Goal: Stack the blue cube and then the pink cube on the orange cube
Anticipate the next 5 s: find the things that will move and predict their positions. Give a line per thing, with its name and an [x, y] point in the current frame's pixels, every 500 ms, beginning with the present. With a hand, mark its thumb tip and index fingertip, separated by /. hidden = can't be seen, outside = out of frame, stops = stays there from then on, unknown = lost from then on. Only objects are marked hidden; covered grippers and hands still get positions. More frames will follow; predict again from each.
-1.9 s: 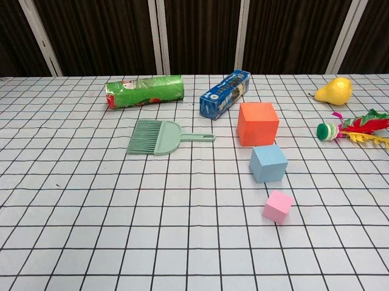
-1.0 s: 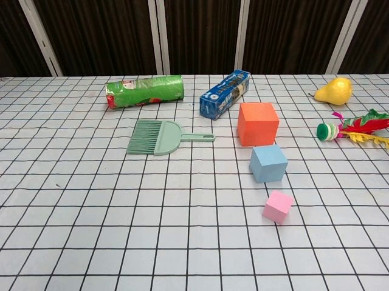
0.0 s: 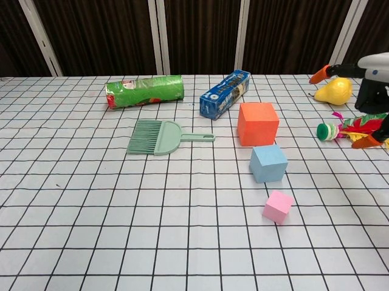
blue cube: [268, 163] [268, 163] [268, 163] [268, 163] [268, 163] [268, 163] [268, 163] [268, 163] [269, 157] [277, 127] [280, 104]
robot hand with orange fingertips: [353, 146]/[310, 82] [320, 164]/[287, 116] [292, 170]/[267, 131] [275, 168]/[255, 133] [268, 173]/[252, 142] [266, 175]/[250, 145] [266, 173]/[254, 147] [266, 171]/[256, 149] [267, 161]/[258, 141] [273, 131]/[264, 112] [274, 105]/[268, 89]

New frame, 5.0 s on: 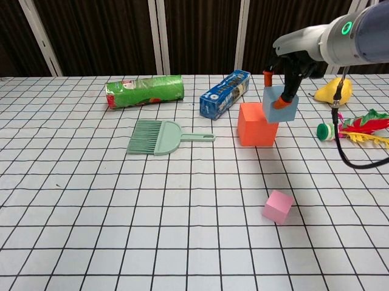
blue cube: [280, 104] [276, 97] [262, 99] [256, 99] [257, 98] [258, 98] [261, 99] stops
robot hand with orange fingertips: [274, 105]/[268, 89] [269, 99]/[265, 82] [255, 100]/[252, 84] [250, 100]/[246, 84] [250, 98]/[247, 84] [251, 99]/[247, 84] [254, 101]/[251, 85] [255, 100]/[251, 86] [255, 101]/[252, 86] [260, 108]/[249, 81] [278, 104]/[258, 71]

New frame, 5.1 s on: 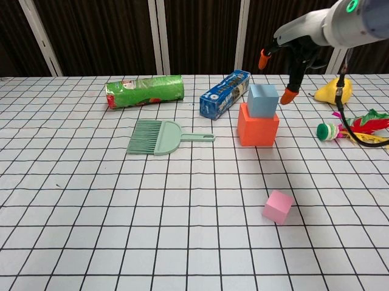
robot hand with orange fingertips: [282, 103]/[261, 69] [340, 93]/[308, 51] [337, 161]/[283, 109] [314, 202]/[260, 157] [306, 220]/[256, 181] [300, 222]/[255, 187] [296, 222]/[258, 192] [294, 222]/[260, 195] [291, 220]/[261, 196] [286, 217]/[264, 198] [282, 214]/[265, 198]

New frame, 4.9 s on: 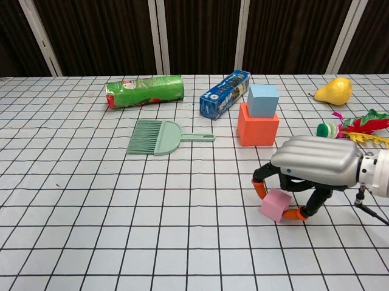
pink cube: [275, 205] [277, 197] [280, 153] [295, 103] [287, 82] [278, 71] [276, 70] [274, 73] [266, 77] [266, 78] [267, 81]
robot hand with orange fingertips: [282, 214]/[264, 198] [283, 206]/[266, 189] [285, 162]/[270, 145] [297, 110]/[285, 94] [288, 87]/[279, 73] [276, 75]/[272, 61] [272, 73]/[270, 60] [269, 76]/[269, 63] [261, 80]/[261, 67] [260, 81]/[261, 68] [262, 84]/[263, 71]

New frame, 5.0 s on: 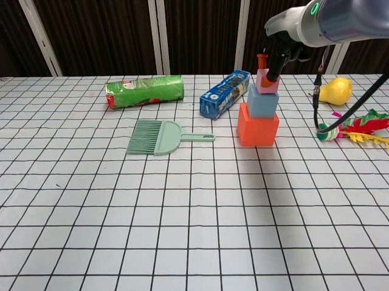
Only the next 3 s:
robot hand with orange fingertips: [262, 84]/[263, 71] [260, 85]/[260, 73] [263, 89]/[257, 67] [274, 93]/[260, 59] [338, 73]/[311, 30] outside outside

